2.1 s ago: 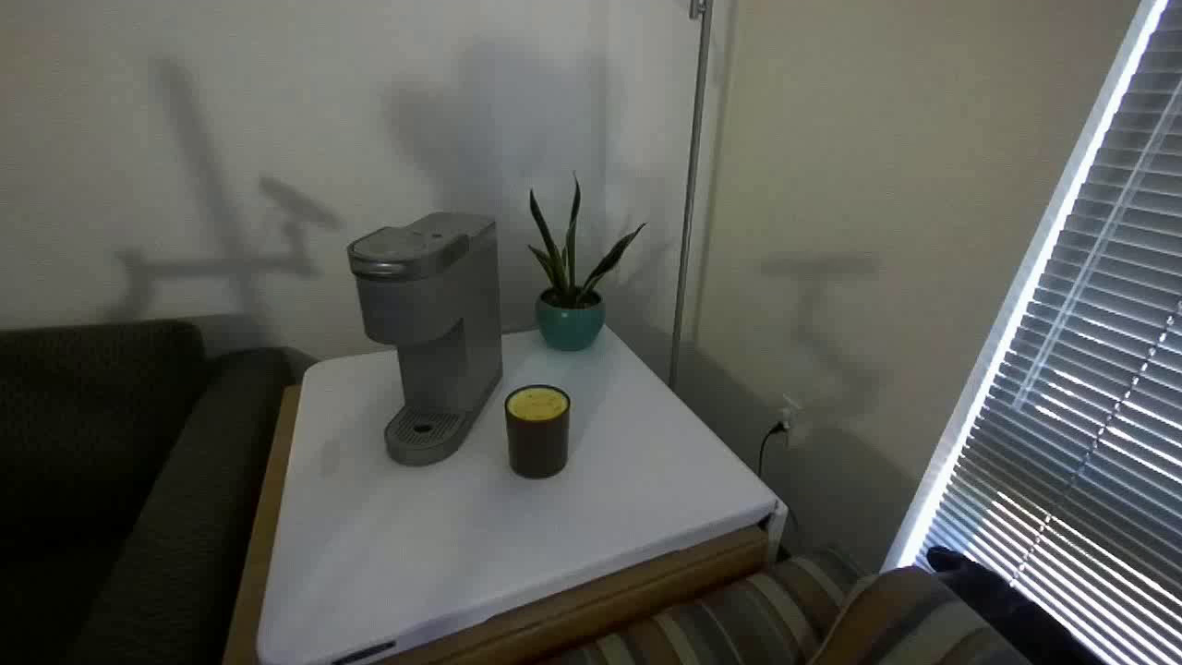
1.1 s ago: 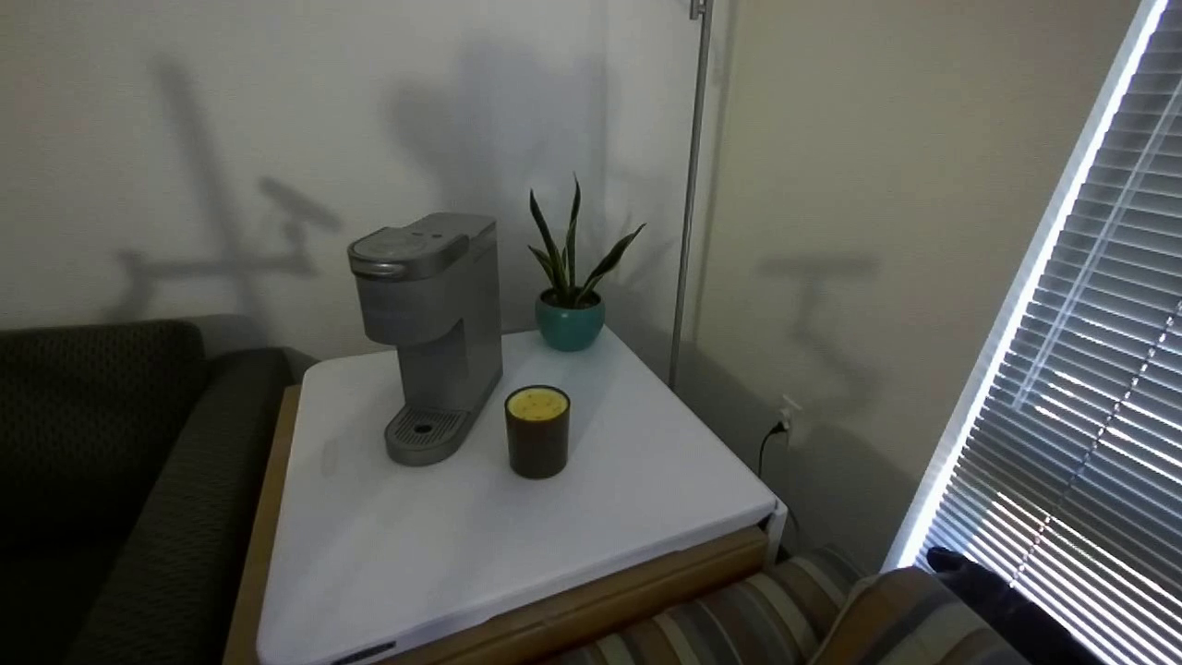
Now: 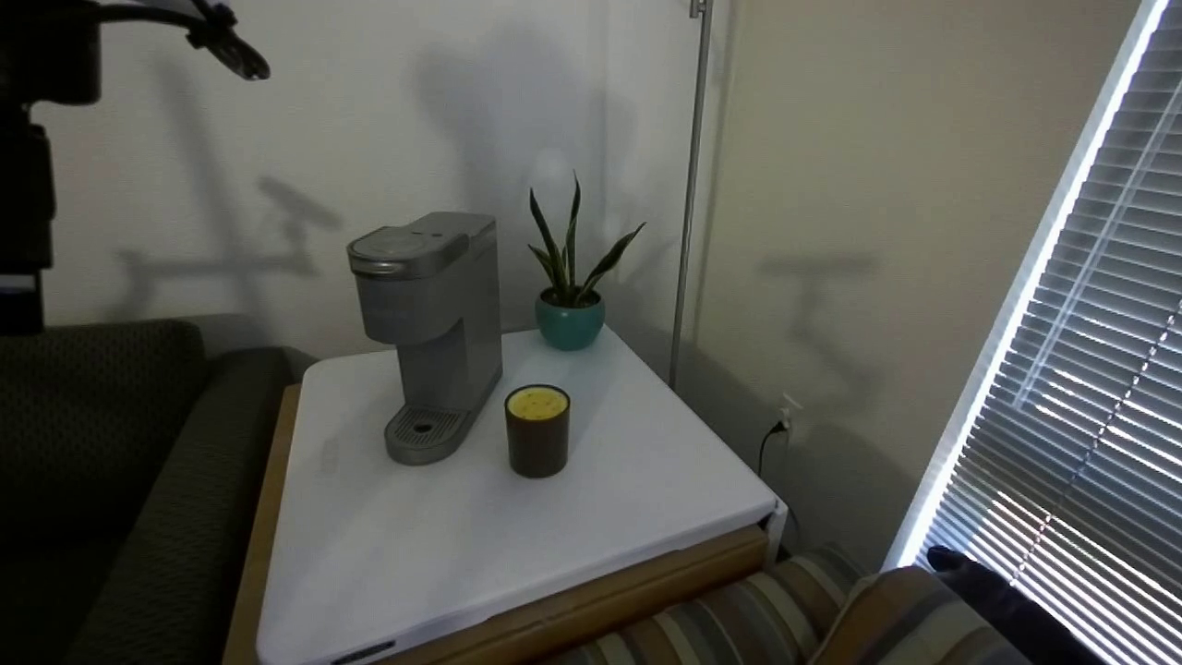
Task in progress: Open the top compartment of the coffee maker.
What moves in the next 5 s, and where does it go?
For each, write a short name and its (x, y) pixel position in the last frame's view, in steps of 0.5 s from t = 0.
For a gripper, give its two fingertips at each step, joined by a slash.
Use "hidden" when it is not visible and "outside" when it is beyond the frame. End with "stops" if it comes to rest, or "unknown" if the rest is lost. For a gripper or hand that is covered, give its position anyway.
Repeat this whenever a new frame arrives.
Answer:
gripper: (27, 332)/(11, 270) (126, 311)/(121, 246) (188, 316)/(179, 248) (197, 314)/(191, 247) (282, 308)/(278, 243) (305, 319)/(307, 255) (329, 315)/(331, 283) (345, 292)/(345, 291) (363, 289)/(363, 289) (373, 294)/(373, 293) (384, 287)/(384, 287)

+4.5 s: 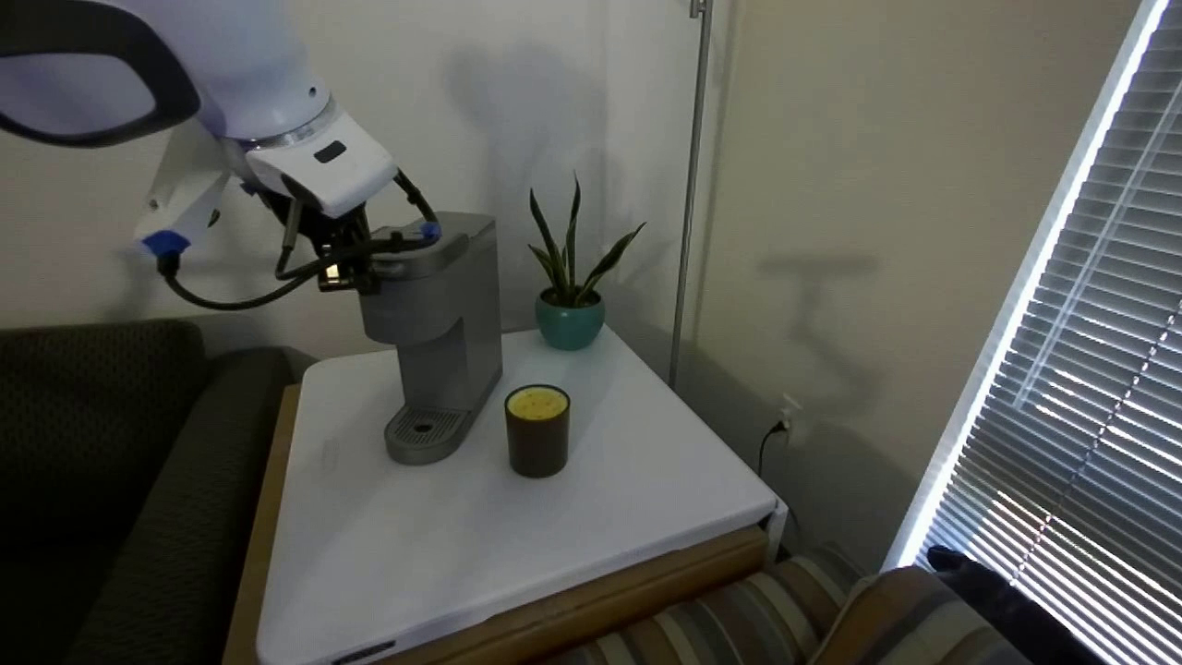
gripper: (373, 294)/(373, 293) (383, 288)/(383, 287) (391, 283)/(391, 282) (395, 278)/(395, 278) (400, 261)/(400, 260) (394, 243)/(394, 242) (396, 227)/(396, 227) (380, 185)/(380, 185) (359, 216)/(359, 216) (357, 246)/(357, 245) (375, 244)/(375, 244)

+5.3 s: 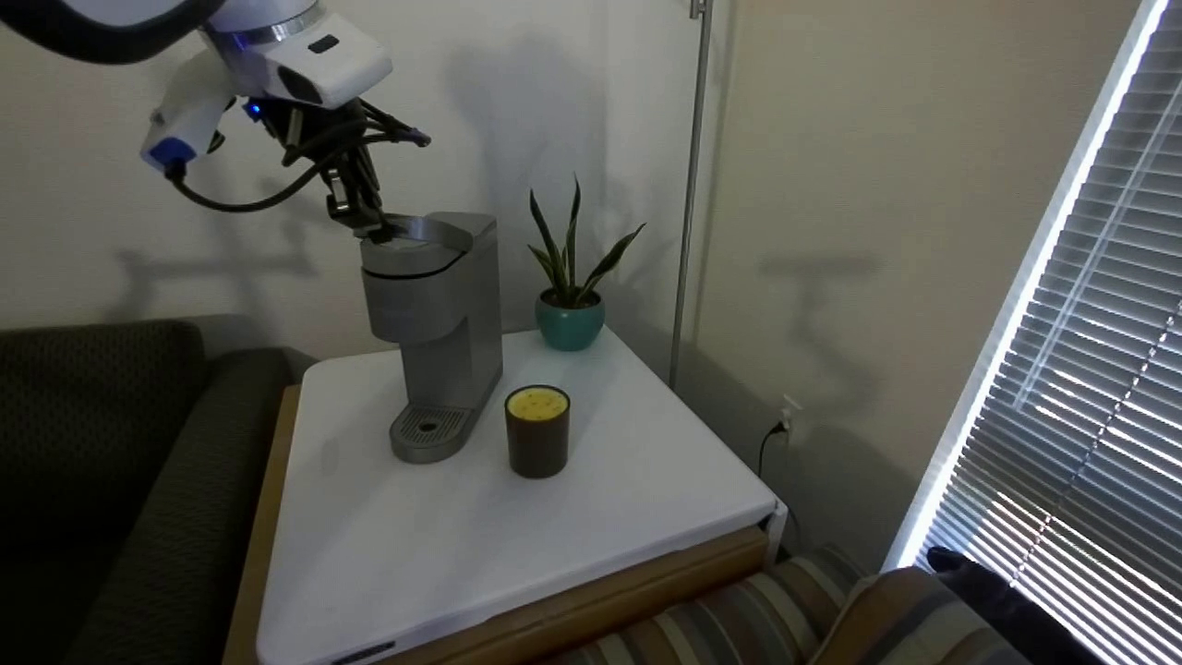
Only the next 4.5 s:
gray coffee maker lid with handle: (414, 242) (415, 234) (416, 227) (417, 218) stops
gripper: (385, 238)/(385, 238) (388, 233)/(388, 232) (391, 216)/(391, 216) (397, 195)/(397, 194) (400, 173)/(400, 172) (390, 152)/(389, 151) (393, 150)/(393, 149) (401, 144)/(401, 144) (366, 116)/(366, 116) (348, 113)/(342, 100)

